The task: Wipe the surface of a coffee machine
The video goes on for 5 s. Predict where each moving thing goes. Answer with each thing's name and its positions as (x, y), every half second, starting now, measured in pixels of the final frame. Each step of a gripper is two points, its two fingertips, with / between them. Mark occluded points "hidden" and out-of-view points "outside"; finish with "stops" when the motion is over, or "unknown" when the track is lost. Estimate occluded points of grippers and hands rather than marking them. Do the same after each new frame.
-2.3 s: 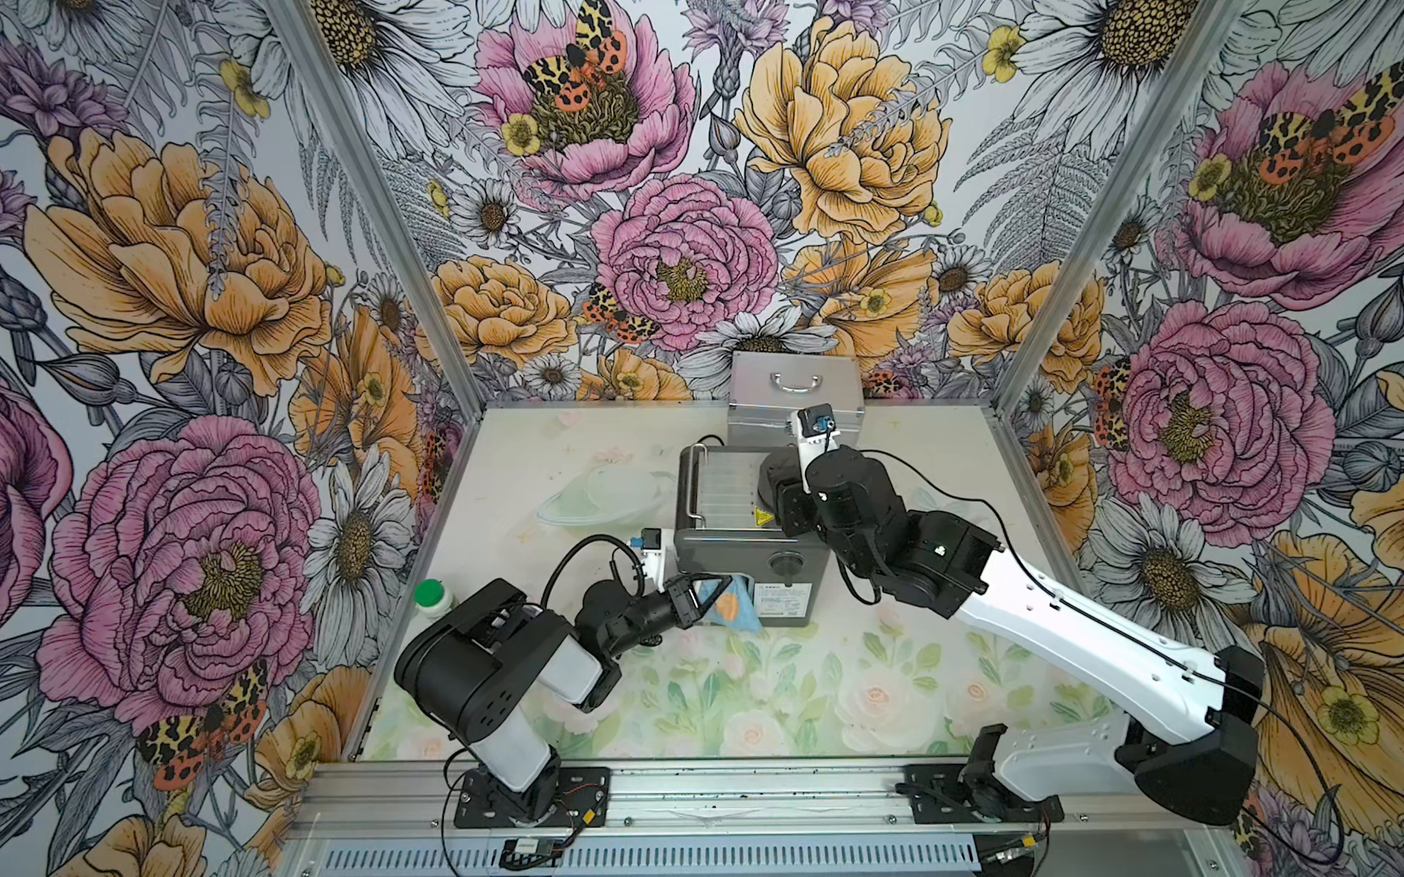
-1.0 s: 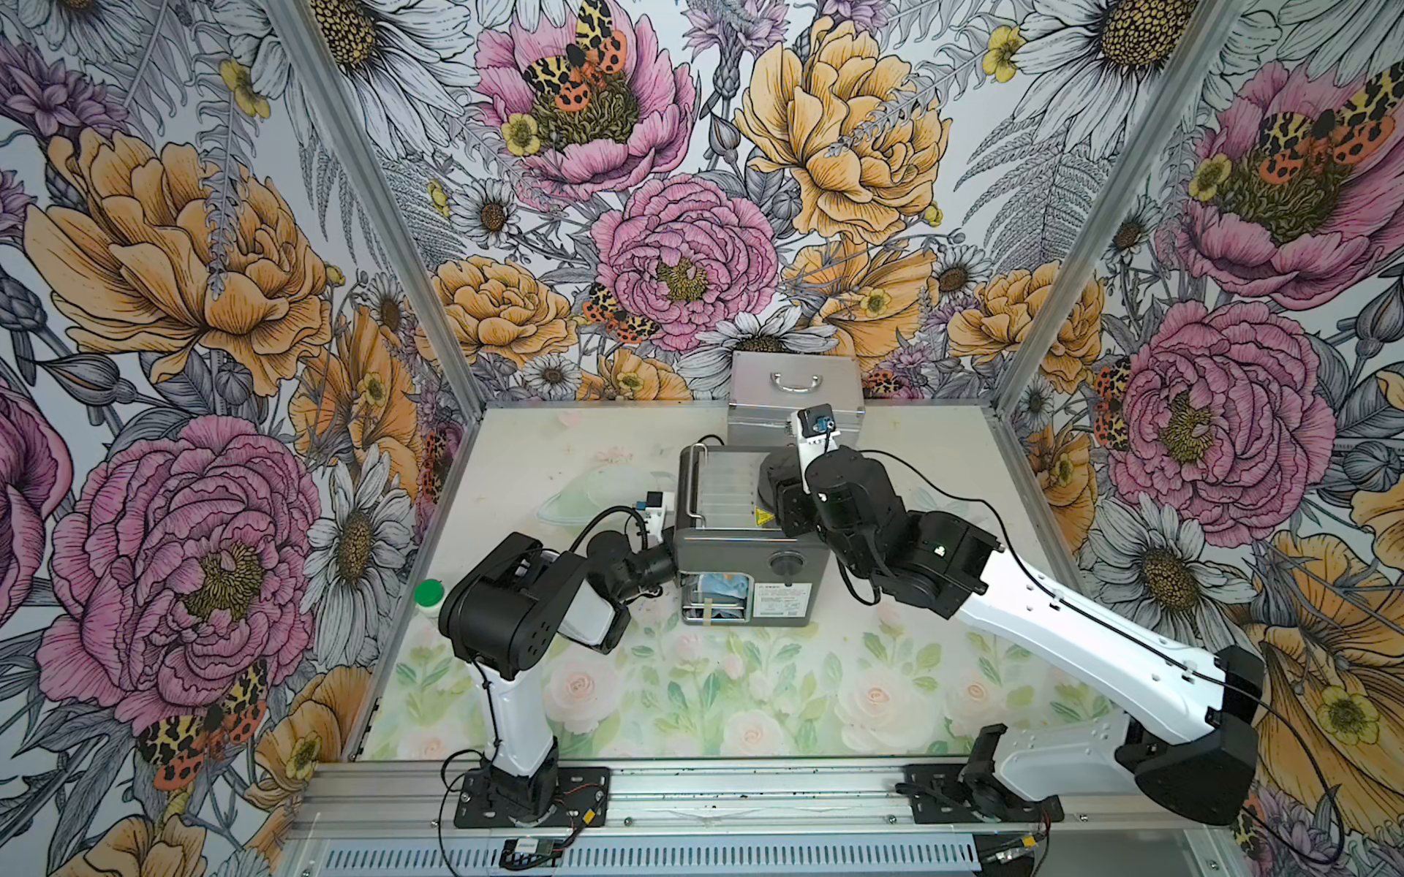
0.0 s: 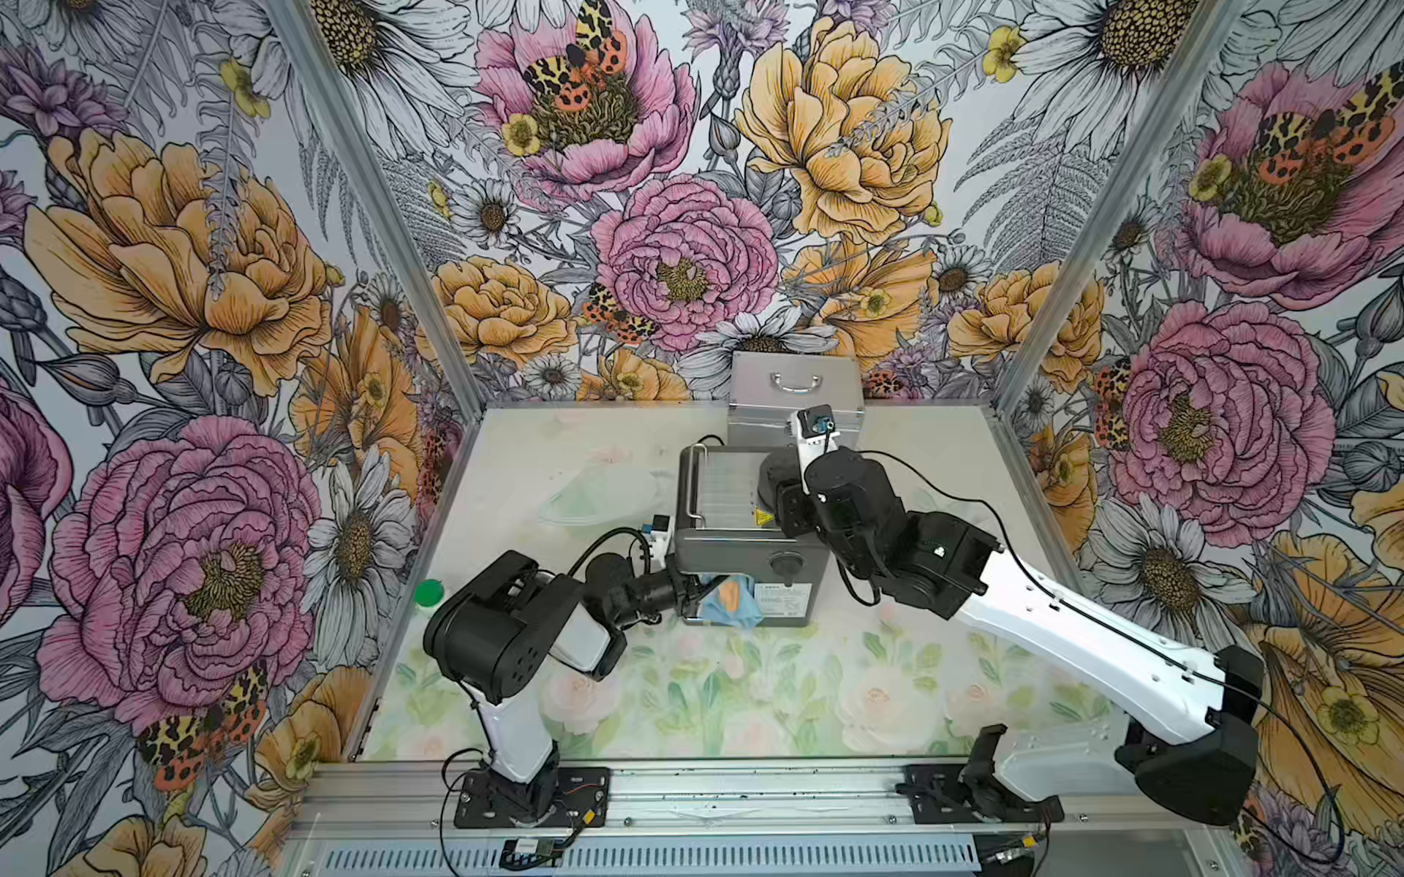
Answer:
blue patterned cloth: (726, 599) (715, 593) (713, 597) (713, 598) (710, 587) (706, 614) (678, 573) (647, 531) (612, 504) (641, 496) (655, 468)
robot's left gripper: (735, 568)/(735, 567) (714, 555)/(714, 554) (711, 609)/(711, 608) (702, 566)/(702, 565) (702, 559)/(702, 558) (703, 603)/(704, 603) (684, 540)/(685, 540) (651, 508)/(651, 507) (601, 477)/(603, 477) (641, 469)/(642, 468) (676, 442)/(677, 441)

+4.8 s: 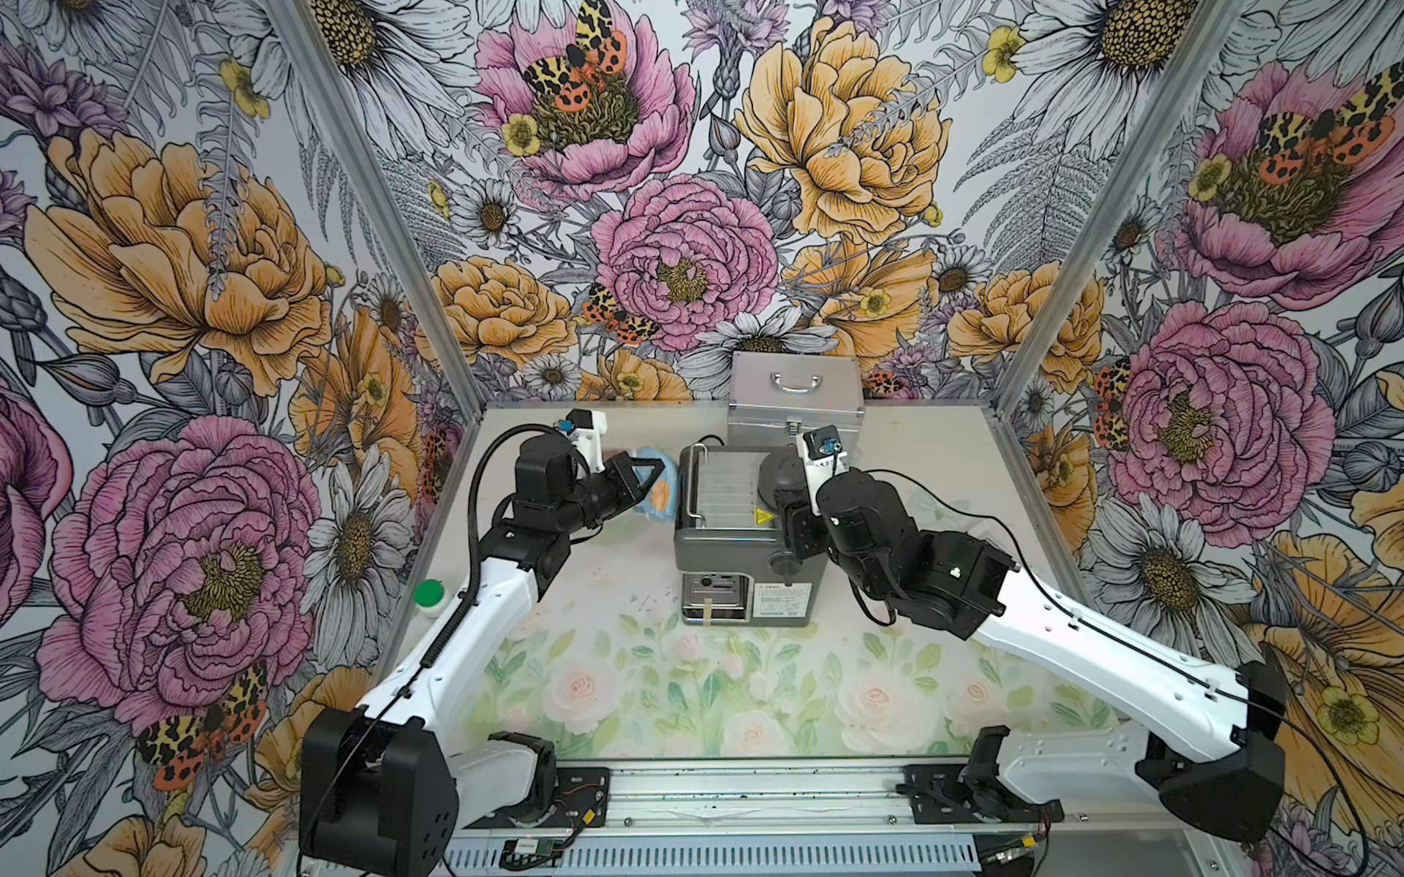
blue patterned cloth: (652, 487) (657, 466) (647, 551) (644, 509) (657, 474) (656, 515) (645, 527) (656, 479) (650, 519) (688, 591) (718, 611)
robot's left gripper: (660, 465)/(662, 464) (679, 475)/(680, 474) (671, 556)/(672, 556) (646, 495)/(647, 494) (669, 450)/(670, 449) (671, 515)/(673, 515) (651, 505)/(653, 505) (672, 450)/(674, 450) (671, 507)/(672, 507) (685, 590)/(687, 591) (754, 605)/(756, 606)

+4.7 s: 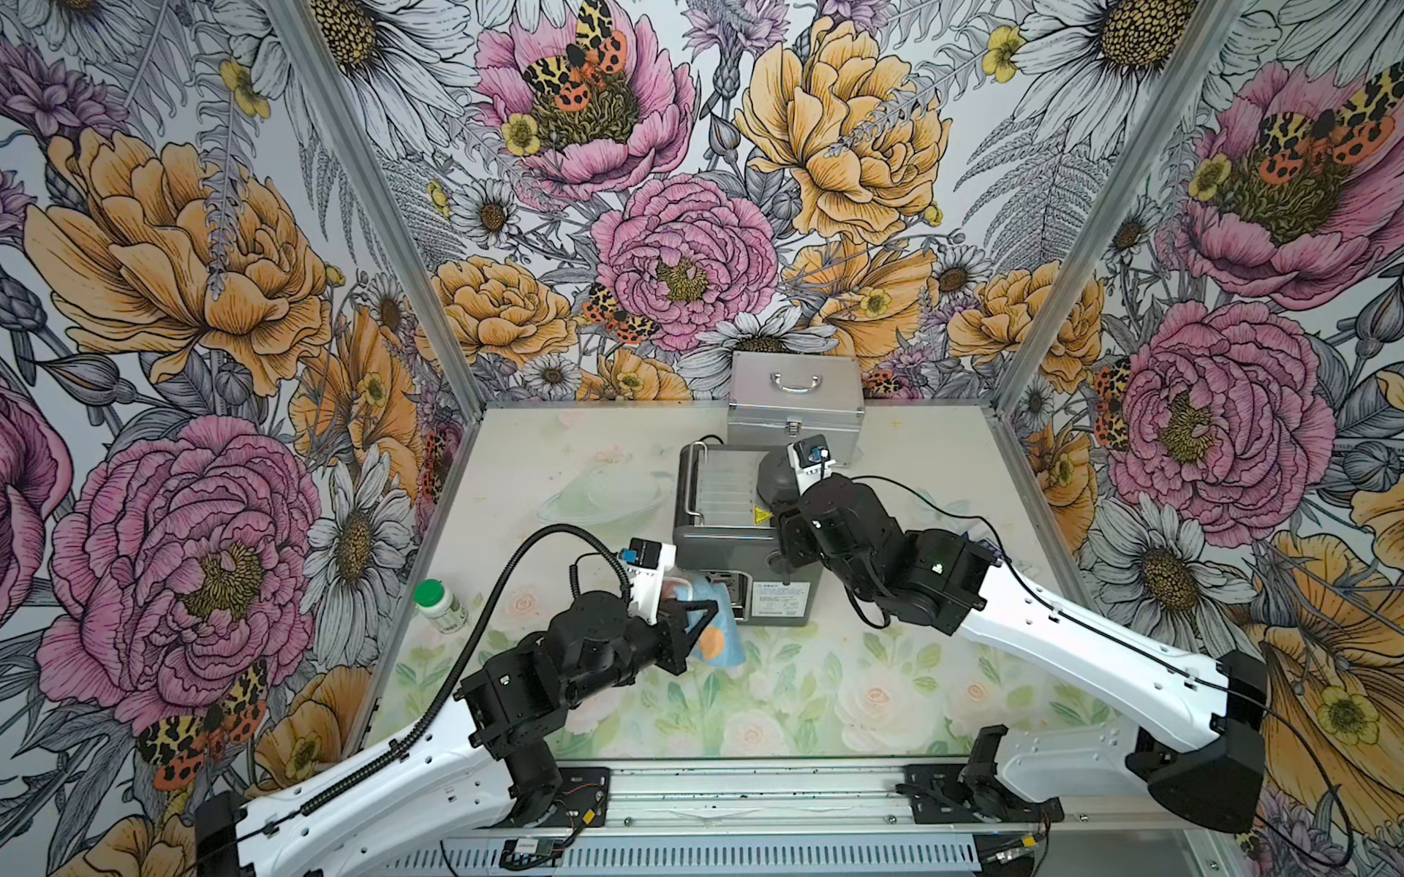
blue patterned cloth: (709, 620) (725, 604) (659, 580) (681, 591) (708, 608) (733, 593) (749, 563) (748, 559) (791, 519) (864, 479) (846, 536)
robot's left gripper: (713, 605)/(715, 606) (747, 592)/(749, 593) (642, 559)/(643, 559) (690, 571)/(692, 572) (698, 595)/(700, 596) (737, 579)/(739, 581) (768, 544)/(770, 545) (763, 558)/(764, 560) (721, 540)/(750, 567) (622, 513)/(666, 510) (643, 533)/(682, 525)
robot's right gripper: (775, 506)/(813, 494) (775, 506)/(813, 494) (775, 506)/(813, 494) (771, 503)/(809, 492) (773, 511)/(812, 499) (779, 553)/(815, 525) (766, 581)/(792, 538) (743, 580)/(761, 550) (811, 520)/(813, 519) (870, 489)/(872, 489) (829, 547)/(831, 547)

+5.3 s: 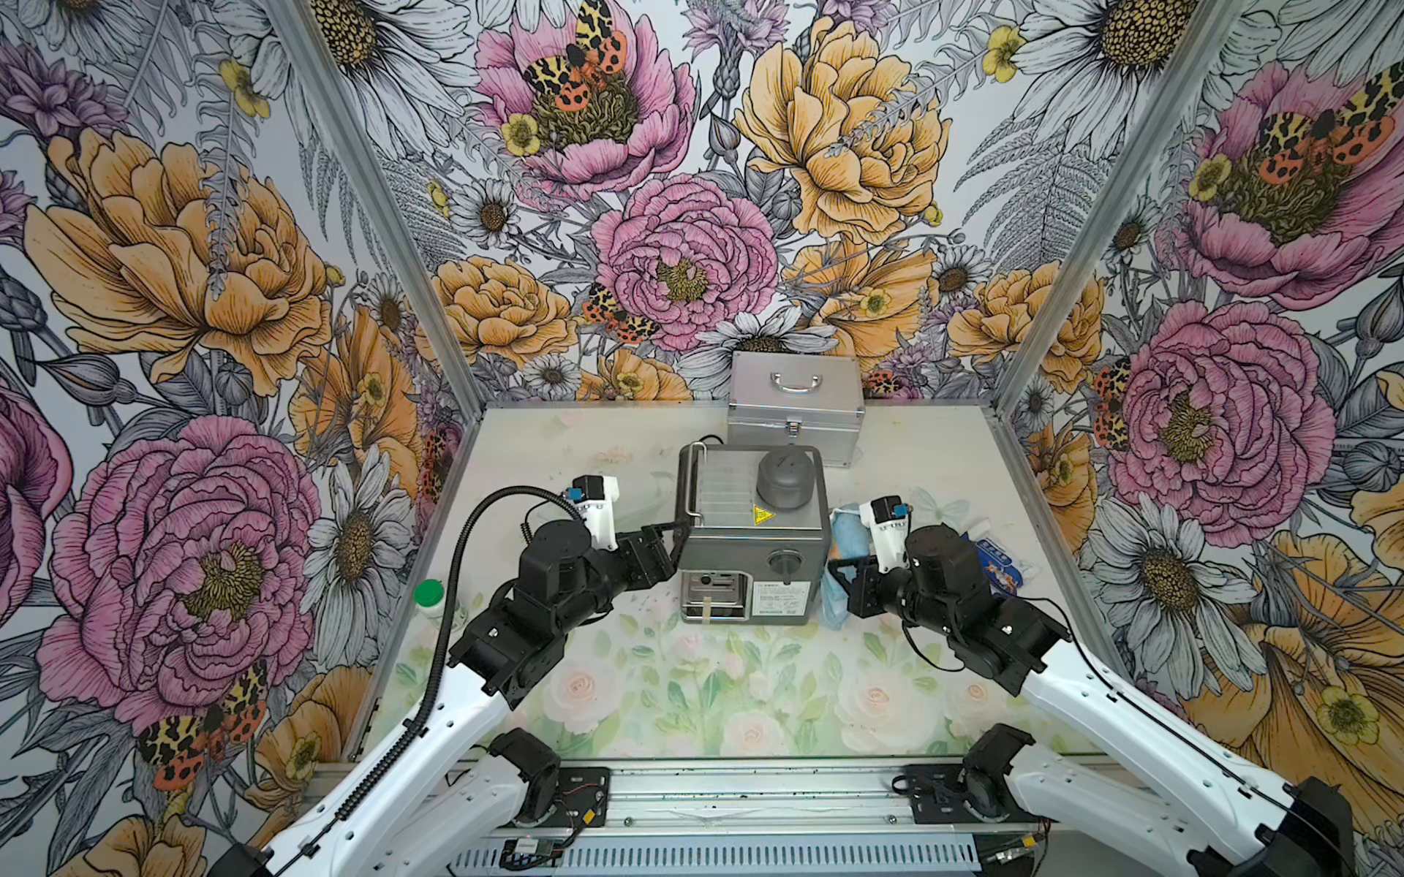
blue patterned cloth: (845, 561) (845, 500) (847, 537) (844, 537) (886, 532) (897, 546) (891, 550) (882, 550) stops
robot's left gripper: (652, 534)/(688, 527) (657, 534)/(693, 527) (659, 536)/(695, 530) (662, 544)/(697, 540) (646, 533)/(694, 530) (638, 532)/(689, 529) (624, 535)/(680, 532) (597, 496)/(662, 493) (540, 502)/(603, 493) (504, 543)/(563, 530) (526, 506)/(580, 499)
robot's right gripper: (829, 567)/(831, 567) (827, 507)/(828, 507) (827, 541)/(829, 541) (821, 558)/(822, 557) (881, 505)/(883, 505) (887, 543)/(889, 543) (864, 552)/(897, 560) (901, 487)/(961, 503) (922, 488)/(986, 499) (918, 529)/(976, 534) (930, 498)/(988, 509)

